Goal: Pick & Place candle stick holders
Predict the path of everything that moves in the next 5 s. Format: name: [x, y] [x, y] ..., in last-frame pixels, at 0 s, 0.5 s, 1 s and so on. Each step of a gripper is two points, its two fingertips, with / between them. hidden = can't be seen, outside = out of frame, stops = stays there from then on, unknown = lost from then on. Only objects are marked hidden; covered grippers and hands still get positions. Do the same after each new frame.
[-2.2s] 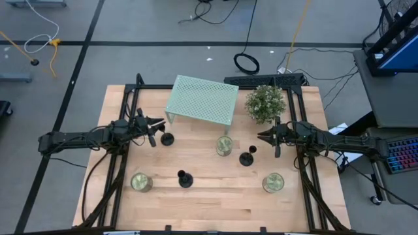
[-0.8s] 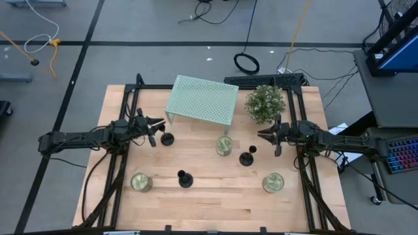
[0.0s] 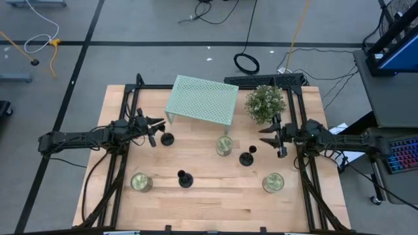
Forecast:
black candlestick holder: [248, 157] [247, 158] [248, 157] [248, 157] [248, 156] [245, 154] [234, 129] [229, 87] [229, 82] stops
robot's left gripper: [164, 119]/[166, 122] [164, 119]/[166, 122] [165, 120]/[166, 123] [165, 120]/[167, 127] [157, 110]/[163, 117] [156, 109]/[162, 116] [156, 110]/[163, 116] stops
robot's right gripper: [259, 140]/[258, 134] [254, 152]/[252, 142] [256, 151]/[253, 139] [252, 157]/[249, 147] [248, 157]/[246, 148] [242, 149]/[242, 148] [230, 121]/[230, 120] [228, 73]/[229, 72] [227, 72]/[228, 71] [226, 74]/[228, 73] [225, 76]/[229, 72]

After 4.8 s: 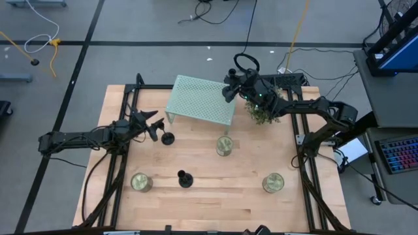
black candlestick holder: [166, 134] [166, 134] [166, 134] [166, 134] [166, 134] [170, 129] [175, 122] [181, 115] [185, 87] [183, 76] [183, 76]
robot's left gripper: [158, 112]/[164, 119] [159, 112]/[164, 119] [149, 102]/[156, 107] [158, 117]/[161, 125] [160, 120]/[164, 129] [165, 123]/[169, 130] [173, 127]/[174, 128] [179, 115]/[180, 116] [188, 75]/[188, 76] [186, 66]/[186, 67] [184, 67]/[186, 68]
robot's right gripper: [226, 75]/[228, 73] [224, 77]/[230, 71] [225, 74]/[234, 67] [227, 76]/[235, 67] [225, 79]/[234, 70] [224, 82]/[232, 72] [223, 84]/[231, 74] [222, 85]/[230, 76] [220, 89]/[228, 79] stops

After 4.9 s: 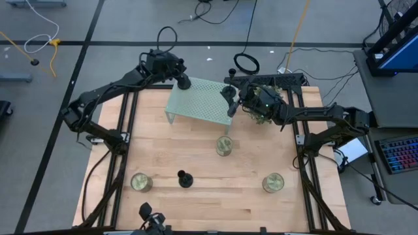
black candlestick holder: [185, 179] [185, 179] [185, 179] [185, 179] [185, 179] [188, 179] [191, 180] [196, 165] [203, 126] [208, 94] [206, 88]
robot's left gripper: [184, 66]/[186, 68] [181, 68]/[184, 70] [176, 72]/[182, 78] [173, 106]/[175, 114] [177, 158]/[174, 168] [186, 173]/[184, 183] [187, 179]/[187, 180] [203, 171]/[203, 172] [216, 121]/[217, 122] [208, 86]/[208, 87] [206, 79]/[206, 80]
robot's right gripper: [220, 91]/[227, 81] [219, 94]/[226, 83] [224, 93]/[231, 83] [224, 105]/[230, 94] [222, 112]/[227, 100] [222, 112]/[227, 100] [222, 112]/[227, 100] [222, 113]/[227, 101] [223, 112]/[229, 100] [228, 106]/[235, 95] [228, 106]/[235, 95]

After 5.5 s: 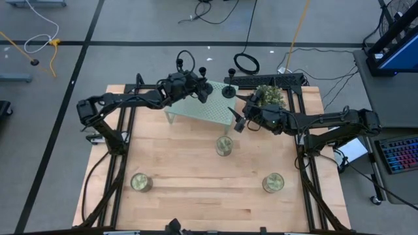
robot's left gripper: [205, 78]/[206, 79] [204, 80]/[206, 82] [203, 82]/[207, 87] [194, 98]/[197, 108] [179, 126]/[180, 135] [158, 161]/[161, 169] [144, 177]/[151, 183] [142, 182]/[150, 187] [145, 182]/[148, 184] [147, 183]/[147, 184] [173, 157]/[173, 157]
robot's right gripper: [228, 106]/[235, 95] [227, 112]/[232, 101] [226, 120]/[230, 108] stops

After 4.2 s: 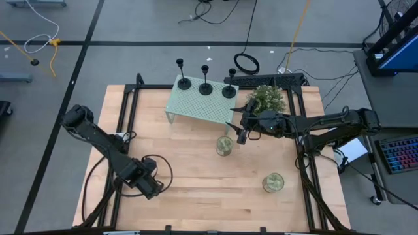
green glass candle holder: hidden hidden [178, 121] [177, 113] [176, 102] [177, 103] [177, 103] [177, 103] [177, 103] [177, 103] hidden
green glass candle holder: [224, 146] [224, 146] [224, 146] [224, 146] [224, 146] [224, 146] [224, 146] [224, 146] [225, 146] [226, 146] [219, 138]
robot's left gripper: [145, 183]/[145, 183] [159, 178]/[159, 178] [178, 136]/[178, 136] [175, 102]/[175, 102] [179, 101]/[179, 101] [181, 99]/[182, 100] [182, 94]/[184, 96] [183, 88]/[184, 90] [186, 90]/[187, 93] stops
robot's right gripper: [226, 122]/[230, 109] [226, 122]/[230, 109] [226, 122]/[230, 109] [226, 122]/[230, 109] [226, 122]/[230, 110] [226, 122]/[230, 110] [225, 124]/[229, 112] [226, 150]/[226, 138] [226, 158]/[226, 148] [227, 156]/[226, 149] [223, 152]/[223, 151]

